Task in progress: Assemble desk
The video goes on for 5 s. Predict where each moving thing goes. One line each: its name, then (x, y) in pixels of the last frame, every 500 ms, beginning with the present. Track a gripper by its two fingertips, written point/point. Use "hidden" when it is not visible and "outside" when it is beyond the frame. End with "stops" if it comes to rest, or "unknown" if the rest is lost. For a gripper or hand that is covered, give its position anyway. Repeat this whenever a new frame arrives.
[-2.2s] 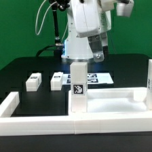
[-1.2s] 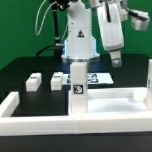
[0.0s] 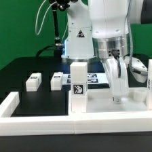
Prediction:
white desk top with two legs: (111, 100) (111, 100) (111, 100) (110, 99) (106, 95) (108, 95) (115, 96) stops
gripper: (114, 93)/(117, 101) (115, 96)/(116, 97) (115, 96)/(116, 97) (113, 95)/(114, 96) (91, 90)/(93, 90) (85, 91)/(87, 92) (83, 91)/(85, 91) (82, 92)/(82, 91) (79, 92)/(83, 91) (70, 98)/(91, 94) (69, 100)/(93, 96)

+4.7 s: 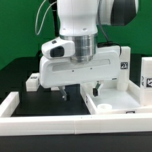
white desk top with two legs: (115, 96) (115, 96) (109, 95) (102, 94) (98, 93) (94, 92) (93, 96) (104, 97) (112, 98) (112, 100) (112, 100)
gripper: (69, 100)/(93, 96) (72, 99)/(89, 97) (79, 98)/(81, 98) (72, 102)/(73, 102) (77, 106)/(78, 105) (83, 106)/(83, 104) (83, 111)/(83, 110) (96, 110)/(96, 109) (109, 114)/(109, 112) (109, 115)/(108, 111) (109, 121)/(105, 107)

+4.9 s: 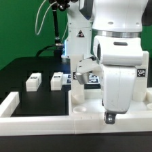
gripper: (109, 120)/(106, 107) (108, 121)/(105, 106) (104, 76)/(102, 64) (90, 65)/(101, 55) (65, 47)/(86, 40) (42, 38)/(68, 33) (29, 49)/(54, 45) (30, 59)/(51, 59) (30, 66)/(49, 66) (40, 62)/(58, 61) (40, 71)/(57, 71)

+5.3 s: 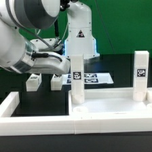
white desk leg: (57, 81) (57, 81) (57, 81) (58, 81) (60, 82) (59, 66) (62, 47) (73, 40) (86, 39) (96, 39) (105, 38)
gripper: (39, 74)/(57, 74) (44, 78)/(62, 79) (47, 81)/(65, 82) (50, 82)/(61, 82) (52, 82)/(60, 82) (51, 76)/(59, 76) (52, 43)/(60, 42) (56, 40)/(65, 39) (81, 26)/(91, 25) (91, 22)/(102, 20) (100, 18)/(113, 17)

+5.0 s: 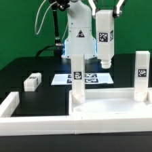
white desk leg: (105, 38) (135, 47) (151, 52) (147, 59) (148, 65) (150, 71) (151, 76) (151, 78) (151, 80) (151, 82) (151, 82)
gripper: (100, 18)/(113, 17) (130, 24)/(146, 24) (149, 28)/outside (141, 39)/outside (145, 41)/outside outside (150, 54)/outside (151, 55)/outside (151, 60)/outside (151, 61)/outside (150, 60)/outside

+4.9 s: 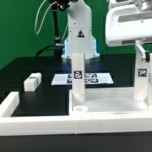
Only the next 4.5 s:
gripper: (150, 60)/outside (150, 61)/outside (143, 61)/outside (141, 61)/outside (137, 57)/outside (145, 51)/outside (139, 51)/outside (138, 61)/outside (144, 67)/outside (147, 67)/outside

